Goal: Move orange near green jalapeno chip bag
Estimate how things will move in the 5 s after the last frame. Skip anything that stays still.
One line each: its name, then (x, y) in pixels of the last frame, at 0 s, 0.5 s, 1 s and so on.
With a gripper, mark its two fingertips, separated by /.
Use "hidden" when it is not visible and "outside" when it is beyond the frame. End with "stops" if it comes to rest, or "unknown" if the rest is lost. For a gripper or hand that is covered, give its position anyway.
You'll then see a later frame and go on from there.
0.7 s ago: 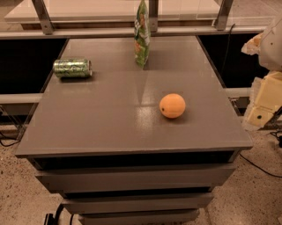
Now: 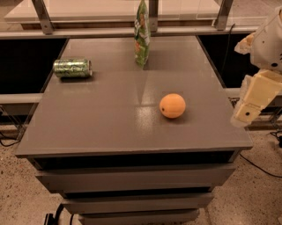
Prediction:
orange: (172, 106) (172, 106) (172, 106) (172, 106) (172, 106) (171, 93) (169, 81) (168, 67) (167, 49) (167, 39) (168, 46)
robot gripper: (238, 123)/(237, 49) (213, 122)/(216, 56) (189, 121)/(196, 64) (179, 125)/(183, 76) (169, 123)/(170, 95) (167, 108)/(168, 85) (165, 94)/(166, 74) (163, 79)/(164, 62) (161, 62)/(163, 45) (161, 53)/(163, 35) (160, 59)/(163, 42)

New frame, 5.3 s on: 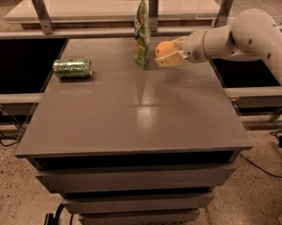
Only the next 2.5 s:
orange: (167, 52) (161, 57) (157, 61) (154, 63) (152, 65) (151, 66)
robot gripper: (159, 63)/(162, 47) (153, 68)/(158, 51) (150, 72)/(154, 54) (148, 76)/(154, 54) (147, 82)/(161, 49) (147, 86)/(166, 46)

